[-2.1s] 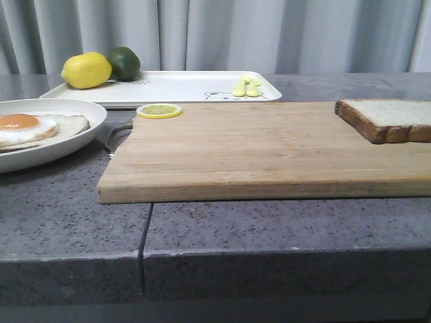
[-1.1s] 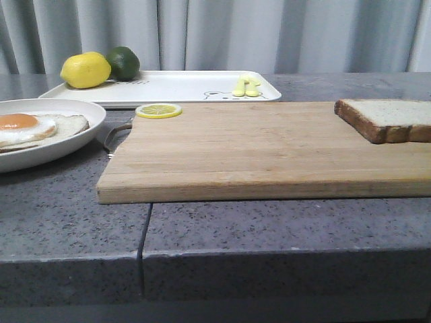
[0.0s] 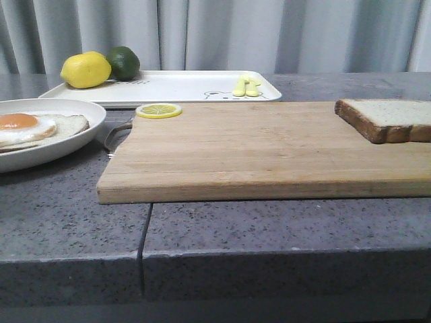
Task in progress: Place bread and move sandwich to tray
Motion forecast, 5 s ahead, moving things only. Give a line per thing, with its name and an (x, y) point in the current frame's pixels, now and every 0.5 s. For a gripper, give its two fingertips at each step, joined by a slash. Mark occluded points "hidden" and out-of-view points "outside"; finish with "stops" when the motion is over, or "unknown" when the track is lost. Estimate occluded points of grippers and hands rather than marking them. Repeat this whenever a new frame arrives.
bread slice with brown crust: (391, 121) (386, 120) (382, 120) (377, 119) (332, 59) (284, 2) (170, 12) (59, 40) (19, 63) (20, 90) (24, 100)
robot's right gripper: outside outside outside outside outside outside outside (99, 4)/(109, 16) (48, 46)/(58, 56) (58, 69)/(67, 78) (63, 82)/(73, 90)

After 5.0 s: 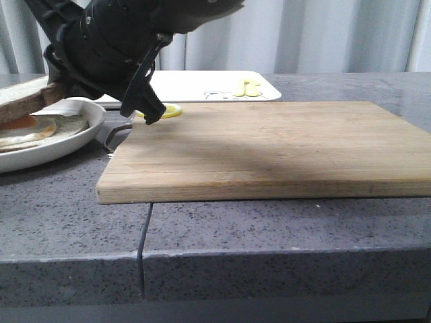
bread slice with brown crust: (24, 100) (28, 102) (32, 104) (36, 106) stops
robot's right gripper: (63, 82)/(73, 90) (65, 84)/(91, 105) (69, 34)/(105, 61) outside outside outside outside stops

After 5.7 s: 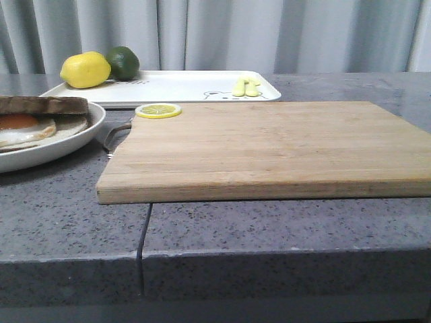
bread slice with brown crust: (36, 106) (36, 106) (36, 106) (40, 100) (46, 44) (80, 16) (128, 17) (157, 31) (176, 46) (175, 52) (174, 60)
round white plate: (32, 135) (32, 135) (31, 135) (39, 130) (47, 76) (77, 45) (123, 41) (152, 52) (171, 67) (171, 72) (170, 79)
fried egg: (18, 129) (18, 129) (17, 129) (28, 122) (36, 67) (74, 37) (125, 35) (153, 46) (172, 62) (171, 67) (170, 75)
pale bread slice: (35, 134) (35, 134) (34, 134) (42, 129) (49, 74) (81, 43) (128, 41) (157, 51) (175, 66) (174, 72) (174, 79)
robot's left gripper: outside outside outside outside outside (13, 13)/(15, 12) (97, 14)/(98, 13) (132, 33)/(133, 33) (148, 43)/(149, 42) (148, 47)/(149, 47) (150, 65)/(151, 65)

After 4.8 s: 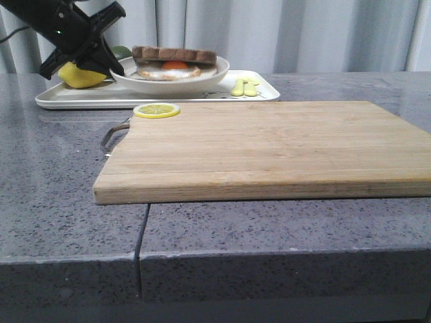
bread slice with brown crust: (174, 55) (174, 65) stops
round white plate: (170, 75) (170, 82) stops
fried egg: (170, 71) (170, 79) stops
pale bread slice: (174, 75) (174, 83) stops
robot's left gripper: (149, 57)/(150, 56) (151, 67)/(152, 66) (150, 67)/(153, 64) (142, 72)/(152, 63) (133, 46)/(144, 37) outside outside outside outside outside outside

